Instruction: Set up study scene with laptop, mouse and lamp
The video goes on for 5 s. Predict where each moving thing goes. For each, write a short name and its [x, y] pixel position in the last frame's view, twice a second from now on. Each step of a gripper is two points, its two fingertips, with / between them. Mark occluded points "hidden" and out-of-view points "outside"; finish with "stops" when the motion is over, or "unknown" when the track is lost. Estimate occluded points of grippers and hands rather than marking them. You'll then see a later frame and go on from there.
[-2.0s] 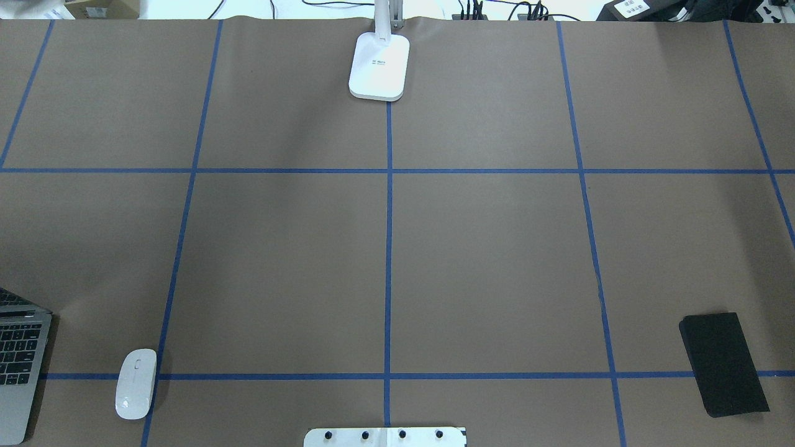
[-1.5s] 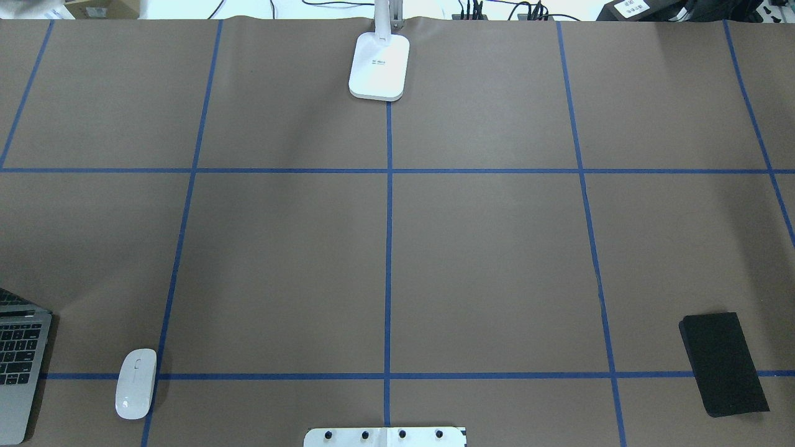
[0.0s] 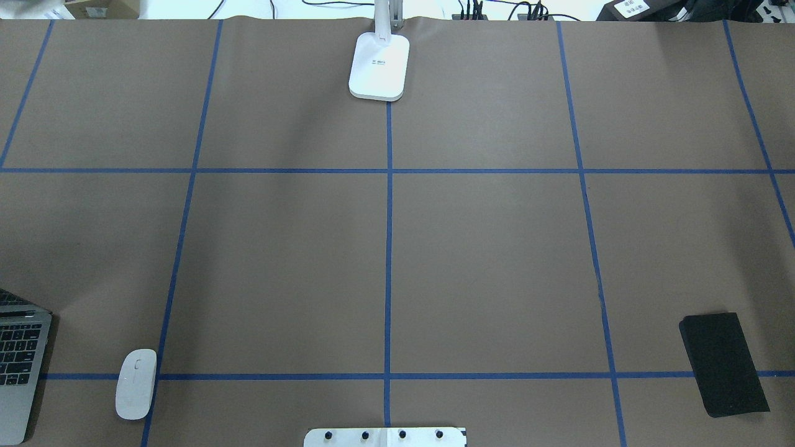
grey open laptop: [10, 365] [10, 365] [10, 365] [10, 365] [13, 351] [19, 319] [34, 257] [85, 197] [160, 168] [231, 145] [278, 138]
robot's left gripper: outside outside outside outside outside outside outside outside [82, 72]/[84, 69] [167, 64]/[168, 61] [229, 61]/[229, 58]

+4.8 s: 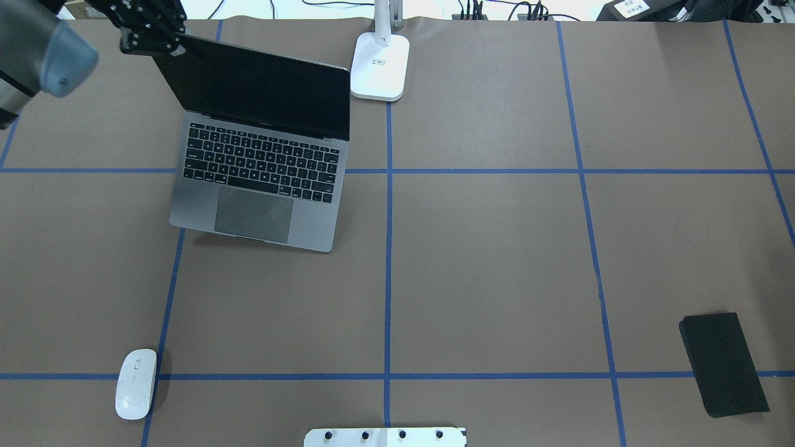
grey open laptop: [257, 139] [302, 137] [319, 124] [320, 119] stops
robot's left gripper: [201, 61]/[202, 59] [257, 63]/[258, 61] [278, 57]/[279, 55] [274, 58]/[274, 55] [269, 67]/[271, 44] [215, 71]/[226, 20] [127, 47]/outside [58, 78]/[87, 42] outside/[24, 55] outside outside
robot's right gripper: outside outside outside outside outside outside outside outside outside outside [761, 333]/[788, 340]

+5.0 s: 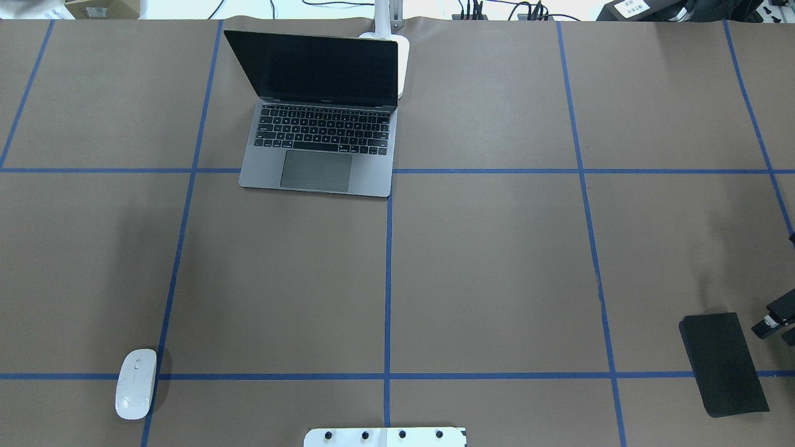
black mouse pad: [724, 364] [724, 364] [721, 364] [718, 365] [702, 367] stops
robot's right gripper: [759, 334]/[786, 341] [744, 353]/[772, 358] [734, 356]/[762, 359] [719, 354]/[747, 358] [712, 351]/[725, 352] [711, 344]/[711, 344] [706, 340]/[706, 340] [713, 348]/[714, 348] [706, 348]/[724, 345] [700, 342]/[729, 338] [692, 341]/[721, 337]

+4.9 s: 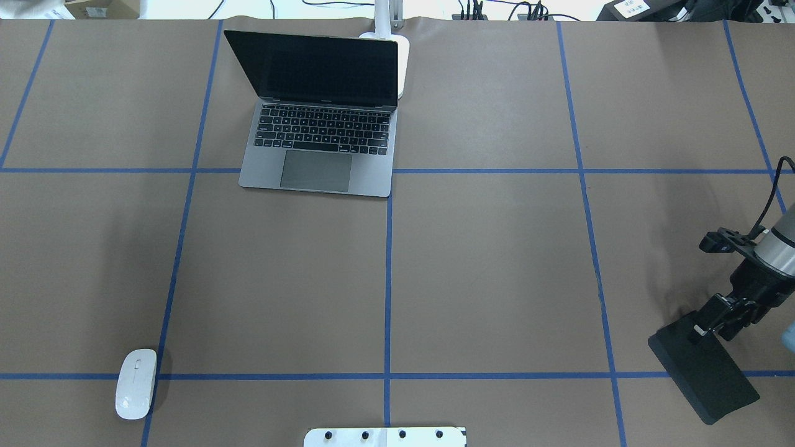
black mouse pad: [703, 366] [702, 369] [699, 372] [697, 375] [694, 364] [692, 320] [687, 257] [656, 178] [610, 149] [558, 150] [520, 140]
robot's right gripper: [694, 342]/[723, 338] [688, 342]/[715, 338] [692, 345]/[702, 344] [698, 343]/[699, 343] [695, 337]/[695, 337] [704, 295]/[704, 295] [704, 236]/[705, 236] [665, 141]/[666, 141] [614, 111]/[615, 111] [562, 120]/[563, 120] [533, 102]/[534, 102]

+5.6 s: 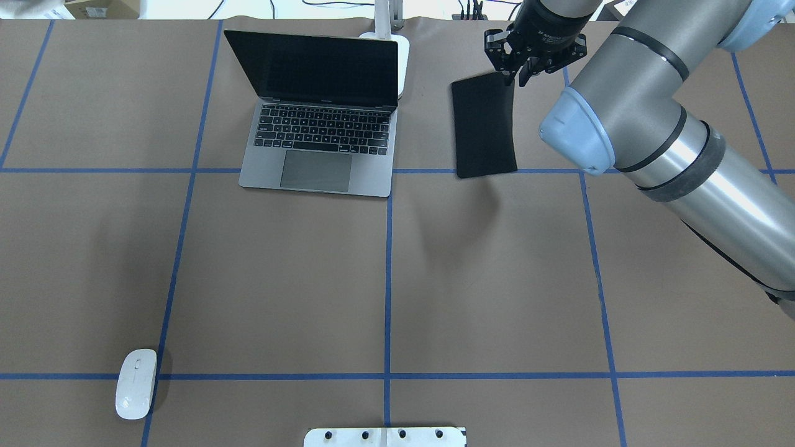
black mouse pad: [483, 124] [484, 170] stops
robot's left gripper: outside outside outside outside outside/[58, 155] [26, 253]/[86, 241] [65, 314]/[123, 307] [75, 352]/[131, 351] [99, 371]/[153, 369] [104, 381]/[157, 382] [110, 385]/[153, 386]
robot's right gripper: [511, 79]/[519, 80] [500, 76]/[548, 77] [567, 95]/[624, 94] [663, 150]/[718, 139] [744, 195]/outside outside outside outside stops

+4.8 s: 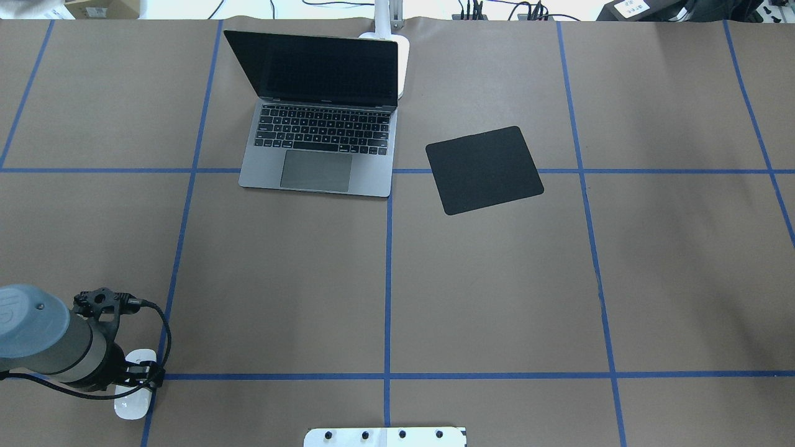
white computer mouse: [135, 384] [132, 384] [147, 375] [199, 340] [272, 283] [341, 238] [407, 200] [452, 176] [452, 171] [445, 169] [441, 168]
robot's left gripper: [105, 384]/[155, 385] [115, 385]/[149, 386] [126, 385]/[160, 386] [181, 343]/[213, 344] [257, 284]/[289, 283] [331, 236]/[363, 234] [396, 197]/[428, 193] [439, 182]/[469, 177] [443, 174]/[472, 169] [432, 165]/[463, 160] [437, 165]/[482, 158]

